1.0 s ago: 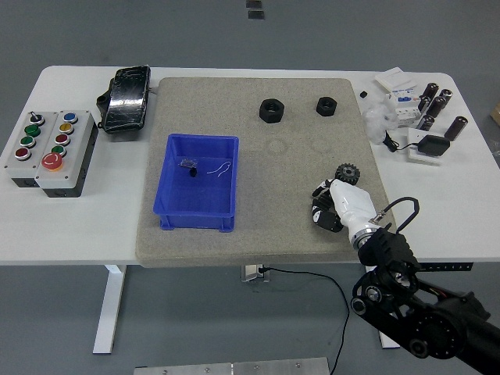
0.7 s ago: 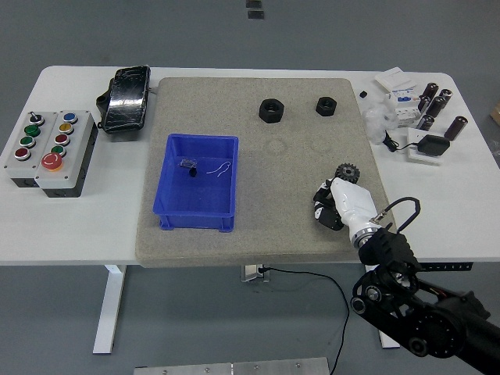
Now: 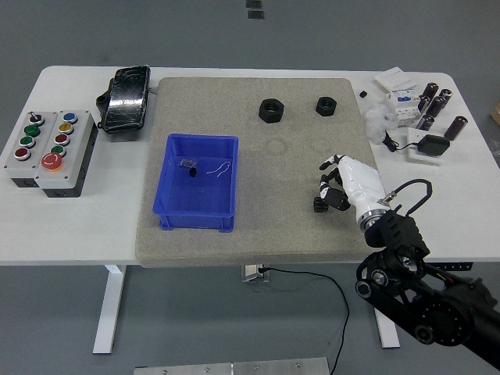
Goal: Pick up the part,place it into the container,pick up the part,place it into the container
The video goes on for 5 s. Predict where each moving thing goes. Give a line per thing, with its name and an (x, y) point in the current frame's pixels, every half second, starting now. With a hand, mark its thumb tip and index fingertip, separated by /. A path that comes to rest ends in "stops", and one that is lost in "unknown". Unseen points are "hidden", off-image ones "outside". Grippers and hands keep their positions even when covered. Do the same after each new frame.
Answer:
small black gear: (320, 205) (320, 205) (320, 205) (321, 204) (321, 203) (312, 193) (280, 172) (210, 179) (199, 204) (187, 199) (195, 205)
white and black robot hand: (323, 177)/(320, 168) (324, 202)/(328, 170) (320, 209)/(321, 181) (319, 212)/(318, 188) (320, 211)/(318, 193) (311, 200)/(311, 184) (278, 180)/(279, 163) (209, 183)/(207, 163) (215, 186)/(211, 165) (285, 166)/(285, 146) (313, 173)/(336, 146)

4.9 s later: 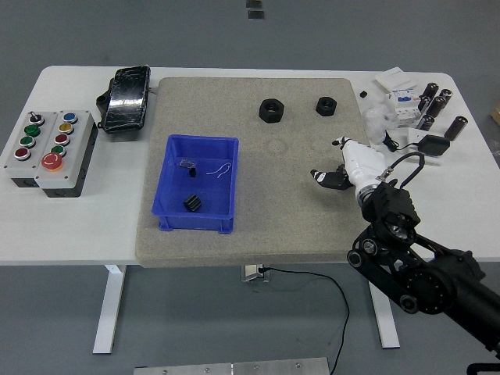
small black gear: (192, 203) (204, 212) (202, 211) (202, 211) (202, 211) (202, 211) (202, 211) (199, 212) (187, 214) (182, 215) (182, 215)
large black gear: (347, 174) (347, 174) (346, 175) (320, 164) (247, 168) (203, 178) (202, 181) (205, 184) (213, 194) (216, 198) (216, 198)
white and black robot hand: (312, 171)/(333, 143) (320, 180)/(347, 159) (334, 184)/(350, 164) (310, 173)/(322, 151) (242, 181)/(246, 152) (201, 195)/(200, 160) (200, 198)/(199, 163) (210, 189)/(212, 153) (249, 148)/(266, 112) (334, 137)/(357, 112) (409, 137)/(423, 109)

